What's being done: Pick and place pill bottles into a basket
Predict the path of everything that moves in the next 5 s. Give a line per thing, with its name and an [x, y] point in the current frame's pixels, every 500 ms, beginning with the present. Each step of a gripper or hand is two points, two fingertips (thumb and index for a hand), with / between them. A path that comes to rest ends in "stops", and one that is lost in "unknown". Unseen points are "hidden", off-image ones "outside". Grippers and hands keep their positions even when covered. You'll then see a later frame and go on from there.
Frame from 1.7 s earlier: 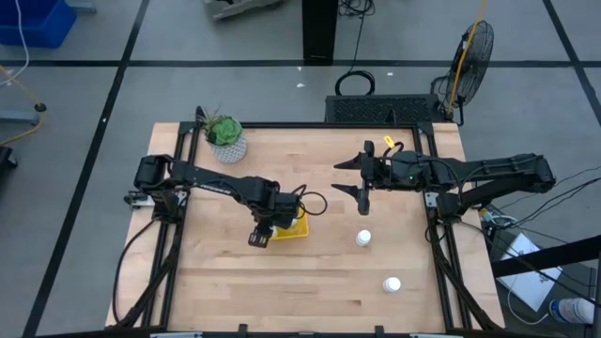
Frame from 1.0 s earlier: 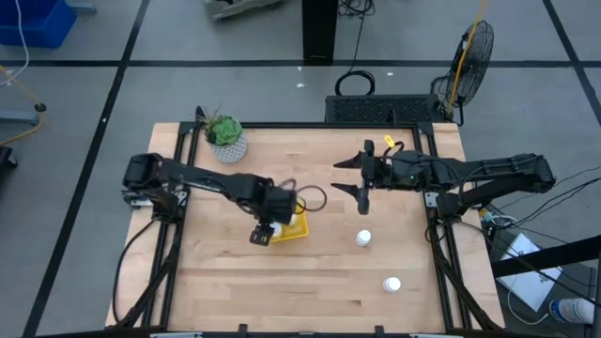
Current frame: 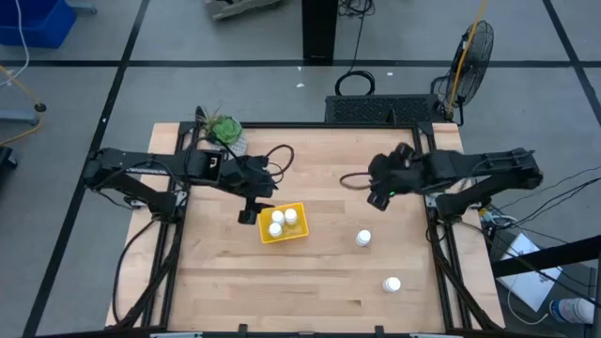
white pill bottle: [363, 238] [363, 238] [361, 235] [355, 228] [348, 221] [344, 216] [341, 215] [336, 218] [330, 216] [338, 192] [344, 180]
robot's left gripper: [278, 188]/[275, 205] [281, 185]/[278, 201] [280, 179]/[278, 195] [279, 174]/[278, 190] [280, 173]/[279, 189] [280, 171]/[280, 187] [280, 171]/[279, 187] [280, 170]/[279, 186] [280, 170]/[279, 186] [282, 169]/[282, 185] [294, 160]/[295, 177]
robot's right gripper: [371, 181]/[379, 168] [362, 212]/[369, 199] [365, 236]/[373, 226] [366, 239]/[374, 230] [362, 241]/[368, 231] [351, 222]/[357, 214] [341, 223]/[348, 214] [336, 227]/[342, 218] [326, 230]/[328, 222] [343, 195]/[346, 185] [351, 192]/[353, 181]

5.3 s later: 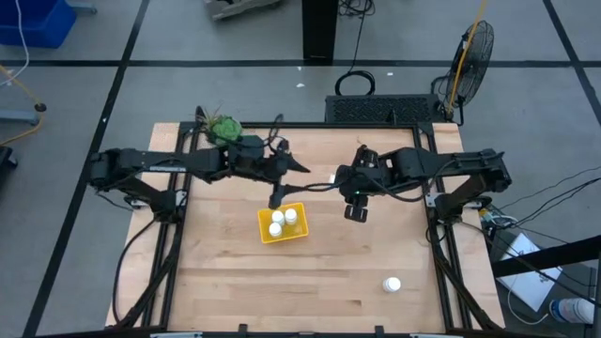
white pill bottle: [341, 181] [335, 182] [335, 182] [333, 183] [331, 184] [324, 181] [309, 172] [294, 163] [291, 158] [290, 153] [289, 148]
robot's left gripper: [310, 171]/[308, 187] [324, 175]/[321, 192] [328, 175]/[325, 192] [332, 177]/[329, 194] [331, 182]/[328, 194] [331, 182]/[326, 194] [327, 169]/[323, 181] [294, 157]/[290, 170] [292, 157]/[287, 171] [292, 148]/[288, 162] [291, 142]/[288, 156]
robot's right gripper: [343, 193]/[346, 182] [338, 193]/[341, 182] [339, 194]/[341, 183] [334, 196]/[336, 184] [334, 195]/[336, 184] [331, 192]/[334, 180] [335, 183]/[341, 166] [340, 169]/[347, 154] [317, 157]/[324, 143] [309, 163]/[313, 148] [303, 160]/[306, 143]

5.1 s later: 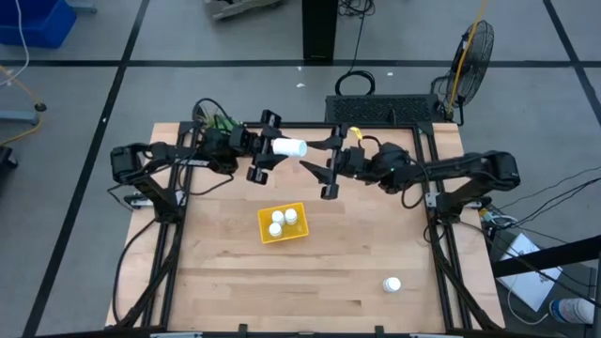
white pill bottle: [289, 147] [289, 146] [288, 146] [286, 145] [286, 139] [287, 140] [289, 143] [290, 146] [290, 148] [306, 143] [315, 157]
robot's left gripper: [290, 140]/[287, 154] [290, 140]/[287, 154] [291, 141]/[288, 155] [291, 142]/[287, 156] [291, 139]/[288, 153] [292, 142]/[289, 155] [292, 142]/[289, 155] [292, 141]/[288, 155] [292, 144]/[288, 158] [295, 129]/[284, 155] [289, 125]/[275, 145]
robot's right gripper: [301, 159]/[304, 142] [294, 152]/[297, 136] [294, 152]/[296, 142] [290, 153]/[290, 151] [288, 161]/[290, 140] [292, 149]/[297, 127] [292, 149]/[296, 129] [291, 148]/[294, 135] [291, 151]/[294, 138] [308, 143]/[311, 129] [317, 162]/[319, 149]

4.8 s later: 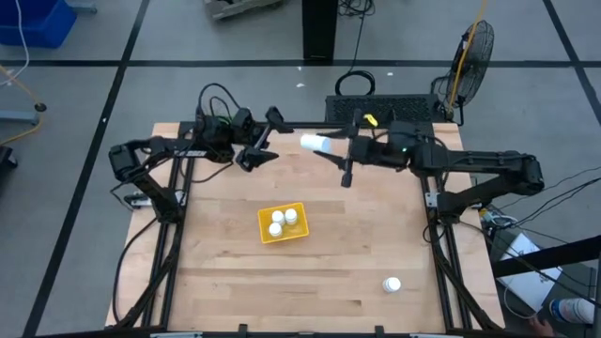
white pill bottle: [316, 143] [314, 178] [307, 196] [300, 215] [298, 225] [300, 227] [300, 223] [300, 226] [305, 229] stops
human hand: [528, 325]/[532, 316] [516, 316]/[520, 306] outside outside [560, 281]/[565, 267] [527, 306]/[530, 294] [506, 312]/[506, 301] [502, 312]/[506, 302] [505, 312]/[504, 305] [529, 316]/[530, 307] outside
robot's left gripper: [293, 131]/[278, 155] [282, 110]/[271, 129] stops
robot's right gripper: [315, 150]/[317, 137] [312, 184]/[313, 172] [296, 223]/[295, 212] [291, 235]/[291, 224] [295, 231]/[295, 221] [297, 232]/[297, 222] [297, 226]/[297, 217] [298, 231]/[298, 222] [304, 235]/[303, 226] stops

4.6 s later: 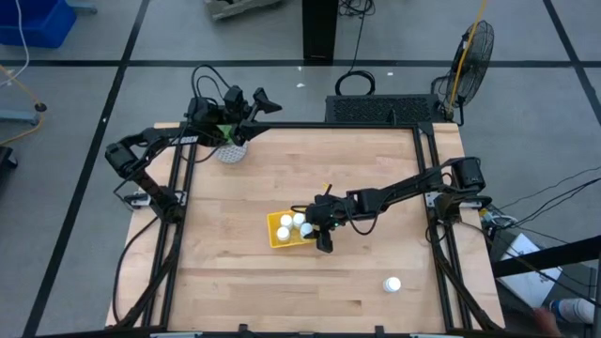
robot's left gripper: [281, 108]/[271, 126] [281, 108]/[271, 126] [281, 108]/[271, 126] [282, 115]/[270, 133] [285, 123]/[273, 140] [283, 118]/[272, 134] stops
robot's right gripper: [304, 236]/[304, 227] [304, 239]/[304, 228] [303, 241]/[303, 227] [313, 220]/[314, 205] [348, 215]/[351, 203] [368, 244]/[373, 235] [388, 279]/[398, 272] [387, 292]/[397, 284] [389, 289]/[399, 282] [391, 286]/[401, 279] [386, 288]/[396, 281]

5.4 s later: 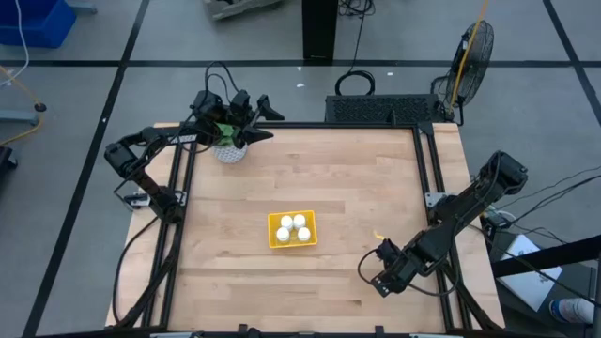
white pill bottle: hidden hidden hidden hidden hidden [338, 242] [318, 229] [300, 220] [295, 223] [295, 228] [294, 235]
robot's right gripper: [385, 287]/[394, 280] [385, 289]/[395, 282] [385, 289]/[395, 282] [384, 290]/[394, 283] [380, 286]/[385, 281] [337, 238]/[340, 230] [314, 219]/[315, 209] [302, 224]/[303, 215] [298, 226]/[298, 217] [299, 233]/[299, 223] [298, 238]/[298, 229]

